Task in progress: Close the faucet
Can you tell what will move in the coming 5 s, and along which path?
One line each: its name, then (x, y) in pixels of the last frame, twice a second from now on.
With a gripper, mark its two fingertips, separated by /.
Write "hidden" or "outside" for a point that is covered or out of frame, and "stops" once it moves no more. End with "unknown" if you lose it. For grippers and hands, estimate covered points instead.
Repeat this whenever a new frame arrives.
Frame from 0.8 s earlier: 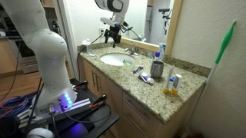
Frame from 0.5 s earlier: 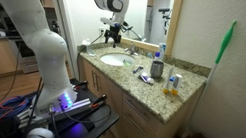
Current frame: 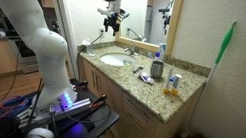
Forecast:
gripper: (114, 36)/(107, 32) (113, 30)/(105, 26) (117, 31)/(111, 29) (120, 35)/(114, 33) (127, 39)/(122, 37) (128, 41)/(124, 38) (132, 43)/(127, 40) (132, 44)/(129, 42) (132, 43)/(131, 43) (130, 47)/(128, 46) (128, 48)/(126, 47)

